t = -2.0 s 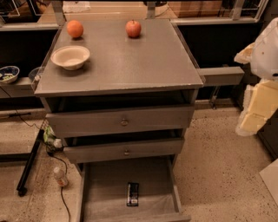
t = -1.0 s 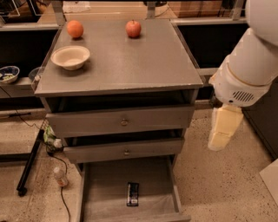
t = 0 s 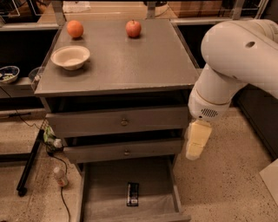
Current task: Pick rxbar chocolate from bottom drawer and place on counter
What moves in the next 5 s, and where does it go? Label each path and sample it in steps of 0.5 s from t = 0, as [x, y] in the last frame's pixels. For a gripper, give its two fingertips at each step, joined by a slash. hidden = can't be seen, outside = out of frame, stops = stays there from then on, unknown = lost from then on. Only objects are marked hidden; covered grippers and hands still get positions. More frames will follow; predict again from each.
robot gripper: [192, 157]/[191, 100] [187, 162]/[187, 106] [175, 174]/[176, 122] [161, 182]/[163, 135] [154, 187]/[156, 142] [149, 191]/[151, 148] [146, 192]/[149, 151] [148, 190]/[151, 151] [150, 188]/[153, 151] [151, 189]/[153, 152] [150, 195]/[152, 160]

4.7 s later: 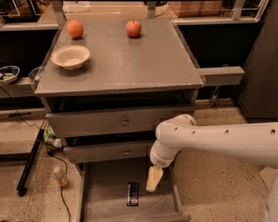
robot gripper: [150, 190]/[152, 153] [150, 195]/[152, 160] [149, 195]/[151, 160] [145, 193]/[148, 160] [144, 195]/[146, 163] [143, 198]/[145, 167] [141, 200]/[144, 170] [143, 200]/[145, 171] [144, 200]/[146, 171] [143, 202]/[145, 173] [140, 203]/[143, 175]

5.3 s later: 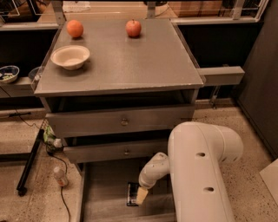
robot gripper: [139, 203]/[141, 176] [138, 206]/[141, 180] [136, 209]/[139, 183] [131, 209]/[134, 183] [129, 209]/[132, 183] [130, 212]/[133, 186] [130, 212]/[133, 187] [129, 212]/[132, 187] [129, 211]/[132, 188] [129, 206]/[131, 186] [128, 204]/[130, 186]

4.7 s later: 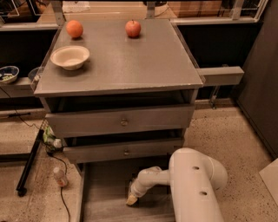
black rxbar chocolate bar: [133, 194] [133, 194] [134, 193] [134, 191] hidden hidden [141, 192] [141, 194] [142, 190] [147, 185] [156, 178]
robot gripper: [129, 204]/[131, 186] [128, 204]/[130, 186] [128, 202]/[131, 184] [129, 199]/[132, 183] [130, 196]/[132, 180] [131, 195]/[133, 179] [136, 200]/[136, 184] [135, 201]/[136, 186] [136, 199]/[137, 183] [140, 194]/[141, 177] [149, 186]/[151, 170]

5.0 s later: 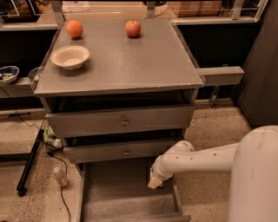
black rxbar chocolate bar: [156, 178] [164, 176] [169, 169] [172, 161] [176, 152] [176, 143] [175, 131] [175, 125] [176, 118] [177, 103] [179, 91]
robot gripper: [149, 186]/[151, 170] [157, 184]/[159, 167] [161, 177]/[164, 160] [164, 169]/[167, 151] [168, 161]/[170, 142] [167, 152]/[169, 132] [166, 142]/[168, 120] [165, 136]/[167, 112] [166, 129]/[168, 104] [168, 115]/[169, 89] [169, 104]/[170, 77]

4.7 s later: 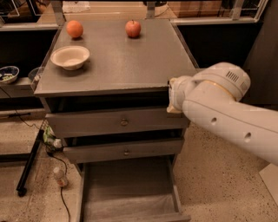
black rxbar chocolate bar: [178, 98] [179, 87] [179, 78] [179, 70] [177, 62] [175, 64] [173, 65] [171, 66] [169, 65] [165, 62] [160, 60]
robot gripper: [169, 111]/[170, 83] [170, 101]/[170, 73] [170, 92]/[171, 64] [170, 84]/[170, 56] [169, 76]/[168, 49] [167, 77]/[166, 50] [166, 78]/[164, 52] [164, 79]/[162, 53] [162, 78]/[160, 52] [160, 76]/[155, 50] [157, 73]/[150, 49]

